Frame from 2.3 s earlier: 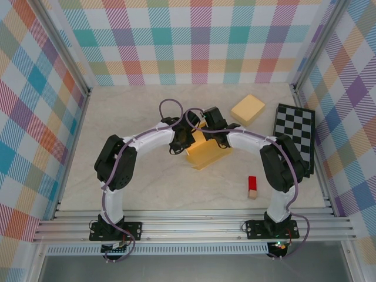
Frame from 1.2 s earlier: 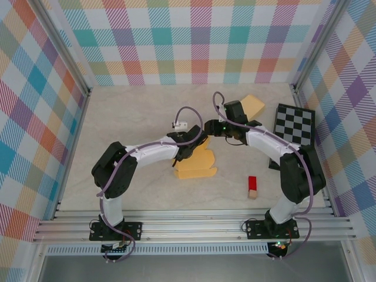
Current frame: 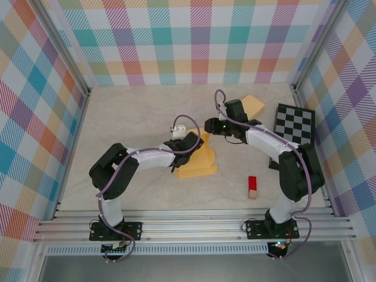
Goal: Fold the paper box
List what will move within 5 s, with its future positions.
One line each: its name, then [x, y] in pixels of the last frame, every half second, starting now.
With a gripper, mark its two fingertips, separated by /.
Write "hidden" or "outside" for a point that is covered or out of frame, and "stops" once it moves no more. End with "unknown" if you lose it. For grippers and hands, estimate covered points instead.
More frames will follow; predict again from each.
yellow paper box: [194, 154] [196, 154] [194, 152] [193, 152] [193, 151] [193, 150] [193, 149] [193, 149] [193, 147] [193, 142] [193, 133]
robot's left gripper: [174, 142]/[175, 142] [173, 143]/[177, 143] [171, 143]/[184, 143] [164, 132]/[177, 129] [175, 133]/[179, 131] [176, 130]/[177, 130] [156, 146]/[167, 140] [167, 169]/[178, 162] [177, 168]/[183, 164] [177, 161]/[177, 160] [175, 136]/[175, 136]
robot's right gripper: [206, 126]/[211, 127] [207, 131]/[209, 131] [211, 131]/[213, 131] [210, 131]/[212, 132] [209, 132]/[211, 132] [209, 132]/[211, 132] [211, 132]/[214, 132] [212, 132]/[215, 133] [213, 132]/[215, 133] [213, 134]/[217, 134] [212, 111]/[223, 107]

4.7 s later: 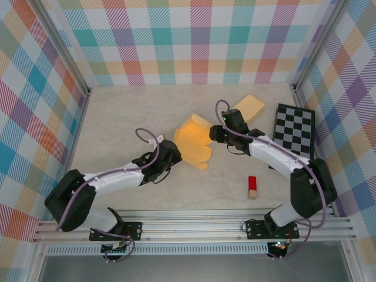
yellow paper box: [193, 140] [192, 139] [190, 150] [190, 154] [190, 153] [191, 156] [190, 157] [184, 153] [179, 152] [178, 155] [183, 152]
robot's left gripper: [176, 152]/[177, 151] [172, 137]/[172, 137] [168, 145]/[168, 145] [171, 147]/[171, 147] [171, 146]/[171, 146] [172, 147]/[173, 147] [143, 134]/[157, 140] [131, 141]/[150, 131] [143, 141]/[160, 132] [154, 133]/[171, 125] [155, 132]/[173, 125]
robot's right gripper: [213, 132]/[220, 133] [206, 114]/[212, 102] [193, 124]/[192, 111] [185, 140]/[182, 128] [187, 144]/[183, 133] [184, 147]/[183, 144] [186, 144]/[186, 144] [189, 150]/[189, 150] [182, 140]/[182, 140] [183, 145]/[183, 144] [191, 141]/[191, 141]

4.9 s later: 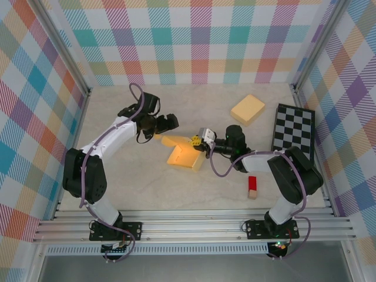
yellow paper box: [183, 152] [184, 151] [185, 151] [185, 153] [184, 158] [183, 164] [183, 167] [184, 167] [185, 167] [186, 169] [187, 169]
robot's left gripper: [157, 132]/[175, 126] [160, 131]/[177, 123] [170, 136]/[183, 126] [169, 137]/[178, 129] [166, 147]/[177, 141] [159, 157]/[169, 152] [161, 154]/[171, 150] [162, 157]/[170, 154] [162, 159]/[170, 155] [163, 163]/[170, 160] [163, 164]/[171, 161]
robot's right gripper: [190, 141]/[190, 141] [192, 139]/[192, 139] [192, 138]/[192, 138] [191, 141]/[191, 141] [191, 156]/[192, 151] [195, 160]/[195, 151] [199, 162]/[199, 153] [202, 159]/[205, 151] [201, 142]/[207, 137] [196, 157]/[202, 154] [199, 166]/[205, 164]

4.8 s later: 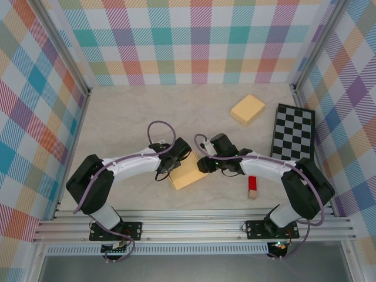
yellow paper box: [187, 170] [188, 168] [188, 166] [189, 164] [189, 164] [190, 164] stops
robot's left gripper: [162, 165]/[170, 162] [160, 161]/[170, 157] [166, 180]/[178, 174] [166, 174]/[183, 163] [172, 173]/[188, 160] [173, 174]/[188, 161] [173, 173]/[188, 161] [172, 171]/[186, 159] stops
robot's right gripper: [199, 165]/[205, 162] [199, 163]/[206, 162] [201, 163]/[209, 164] [201, 165]/[209, 166] [201, 166]/[209, 167] [201, 168]/[208, 169] [202, 168]/[210, 169] [201, 168]/[209, 169] [199, 171]/[206, 172] stops

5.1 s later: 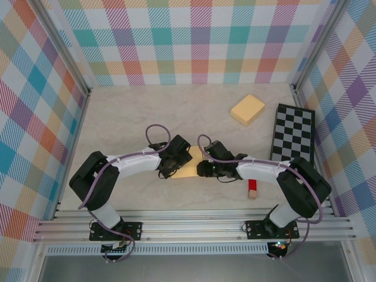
yellow paper box: [187, 162] [187, 161] [187, 161] [186, 160] [183, 158] stops
robot's right gripper: [199, 170]/[206, 170] [200, 170]/[206, 170] [205, 173]/[210, 173] [205, 171]/[207, 171] [201, 165]/[202, 166] [203, 167]/[204, 167] [195, 165]/[196, 166] [185, 166]/[187, 166] [175, 169]/[176, 169] [174, 168]/[174, 169] [187, 165]/[188, 165]

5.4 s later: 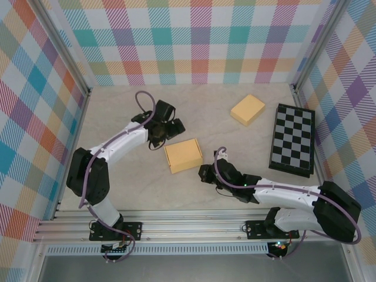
yellow paper box: [183, 156] [183, 156] [184, 154] [184, 152] [186, 156] [187, 160] [188, 163] stops
robot's left gripper: [162, 140]/[179, 130] [167, 138]/[182, 133] [169, 147]/[183, 139] [167, 151]/[180, 141] [168, 157]/[182, 146] [171, 144]/[187, 137] [184, 150]/[199, 145] [183, 151]/[199, 146] [183, 151]/[199, 146] [186, 152]/[202, 147] [180, 150]/[196, 144]
robot's right gripper: [200, 169]/[201, 169] [189, 171]/[190, 172] [190, 166]/[191, 166] [190, 161]/[191, 162] [196, 167]/[198, 168] [215, 159]/[217, 159] [209, 161]/[210, 162] [215, 158]/[216, 159] [210, 166]/[211, 167] [205, 160]/[206, 160] [213, 157]/[214, 157]

